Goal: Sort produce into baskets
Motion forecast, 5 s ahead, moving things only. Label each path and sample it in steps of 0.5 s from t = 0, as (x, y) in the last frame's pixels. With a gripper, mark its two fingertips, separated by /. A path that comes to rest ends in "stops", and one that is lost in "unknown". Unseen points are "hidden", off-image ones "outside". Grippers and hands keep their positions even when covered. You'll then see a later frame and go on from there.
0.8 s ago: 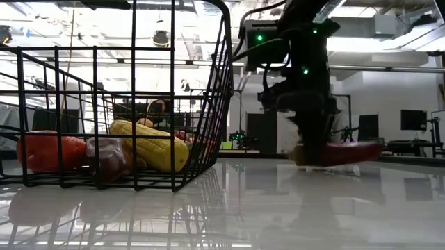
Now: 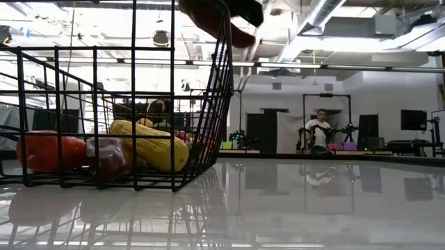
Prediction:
red chili pepper: (214, 21) (199, 73) (183, 124) (180, 135) stops
robot's left gripper: outside outside outside outside outside (103, 3)/outside (108, 14)/outside (109, 21)/(98, 7) (98, 19)/(74, 4) (102, 55)/(83, 45) (102, 60)/(82, 50)
robot's right gripper: (194, 10)/(204, 28) (167, 12)/(178, 34) (213, 25)/(222, 37) (265, 27)/(270, 39) (307, 28)/(311, 41) (325, 15)/(330, 27) (335, 35)/(337, 49) (347, 61)/(347, 74) (346, 68)/(349, 81) stops

